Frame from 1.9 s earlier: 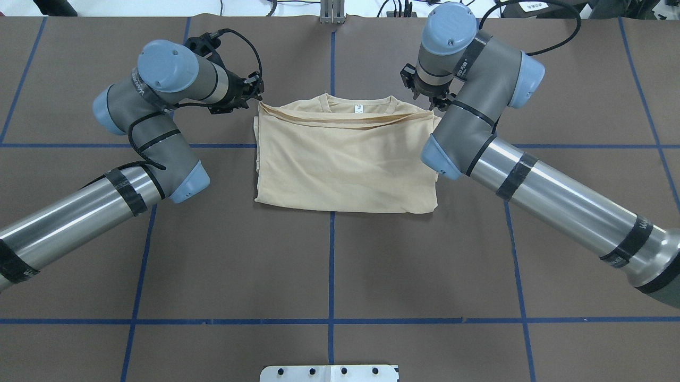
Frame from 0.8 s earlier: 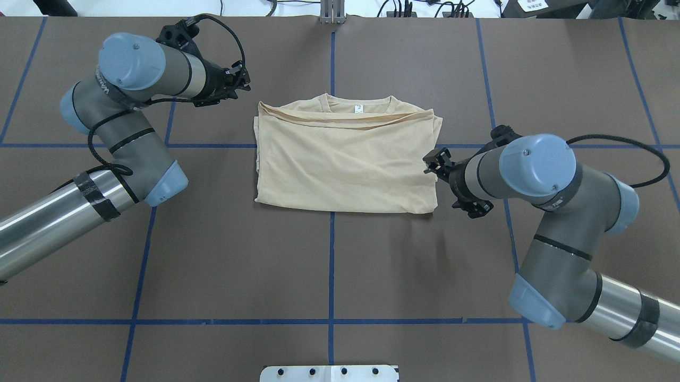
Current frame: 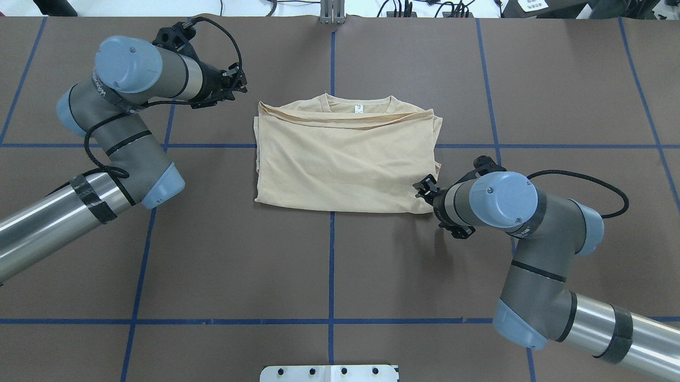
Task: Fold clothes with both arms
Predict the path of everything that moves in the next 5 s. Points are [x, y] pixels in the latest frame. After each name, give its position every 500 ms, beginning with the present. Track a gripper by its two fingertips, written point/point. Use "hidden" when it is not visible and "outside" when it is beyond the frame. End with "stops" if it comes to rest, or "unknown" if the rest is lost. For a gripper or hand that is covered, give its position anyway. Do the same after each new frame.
cream T-shirt: [346, 156] [346, 156] [348, 158] [362, 185] [394, 249] [396, 255] stops
robot's left gripper: [234, 96]/[245, 89] [233, 96]/[245, 89] [234, 96]/[245, 89] [246, 93]/[257, 86] [249, 119]/[265, 109] [256, 172]/[286, 156] [264, 225]/[296, 210] [278, 250]/[303, 240] [279, 254]/[300, 246] stops
robot's right gripper: [420, 195]/[441, 222] [423, 202]/[434, 215] [432, 209]/[432, 210] [431, 259]/[431, 259] [452, 350]/[453, 351] [448, 327]/[473, 354] [450, 217]/[483, 255] [451, 176]/[483, 212] [453, 171]/[484, 207] stops

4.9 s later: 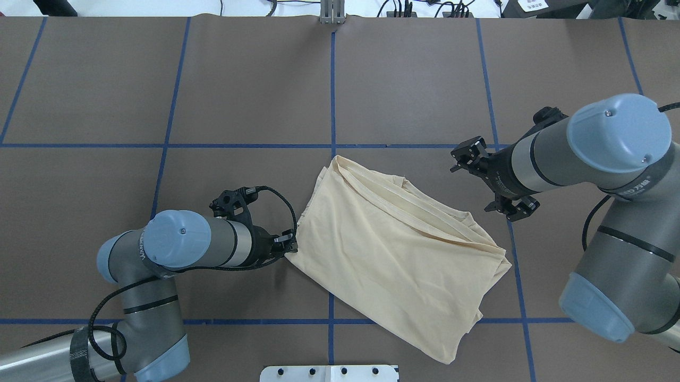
cream T-shirt: [396, 256] [394, 251] [373, 230] [335, 193] stops
robot's left gripper: [282, 252]/[297, 247] [286, 234]/[287, 234] [285, 160]/[285, 160] [272, 103]/[277, 102] [257, 100]/[278, 93] [246, 104]/[268, 98] stops
robot's right gripper: [455, 170]/[486, 206] [456, 170]/[487, 206] [453, 171]/[485, 206] [426, 174]/[457, 209] [391, 200]/[420, 234] [380, 239]/[404, 274] [382, 247]/[404, 282] [383, 249]/[404, 282] [385, 252]/[401, 278] [386, 255]/[398, 275] [387, 263]/[388, 264]

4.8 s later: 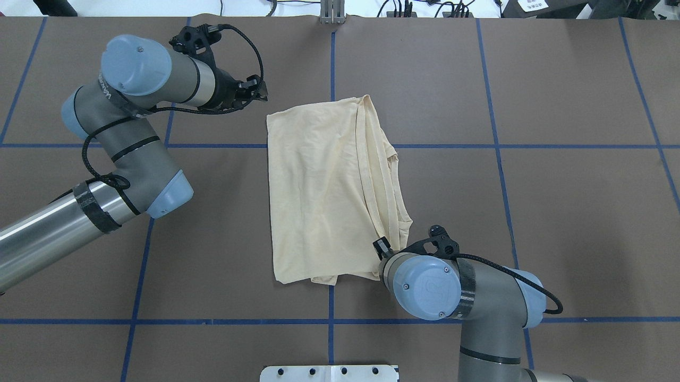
cream T-shirt: [335, 193] [335, 195] [338, 202] [339, 204] [339, 204] [339, 204] [340, 208] [341, 216] [342, 221] [342, 201] [338, 190]
robot's left gripper: [243, 105]/[266, 98] [237, 113]/[259, 105] [243, 188]/[264, 173] [262, 269]/[282, 253] [264, 277]/[283, 261] [272, 292]/[289, 279] [276, 290]/[284, 284] [281, 286]/[282, 286] [283, 296]/[284, 296] [288, 238]/[289, 237] [280, 173]/[280, 172]
robot's right gripper: [388, 264]/[389, 265] [388, 264]/[389, 265] [391, 280]/[392, 281] [394, 282]/[395, 283] [394, 282]/[395, 283] [394, 282]/[395, 283] [394, 282]/[395, 283] [394, 281]/[395, 283] [406, 294]/[406, 295] [405, 218]/[406, 220] [386, 162]/[387, 164]

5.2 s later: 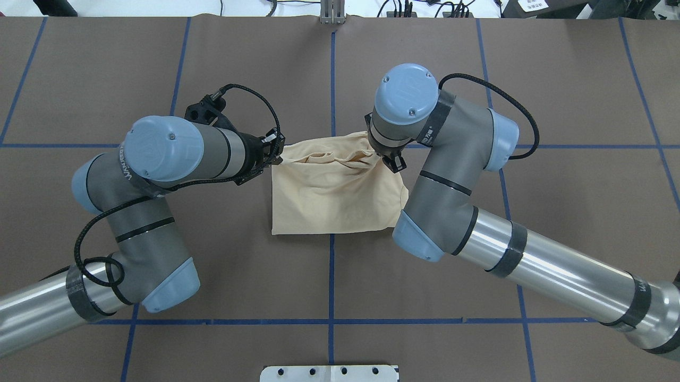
cream T-shirt: [336, 188] [330, 177] [327, 163] stops
robot's left gripper: [278, 159]/[279, 158] [279, 138]/[280, 137] [268, 129]/[268, 129] [262, 114]/[265, 111] [243, 94]/[249, 90] [166, 104]/[173, 102] [13, 96]/[21, 97] outside outside outside outside
robot's right gripper: [380, 152]/[381, 154] [375, 138]/[376, 139] [376, 127]/[377, 129] [373, 91]/[388, 113] [409, 67]/[433, 95] [508, 64]/[543, 84] [638, 70]/[679, 80] outside outside outside outside

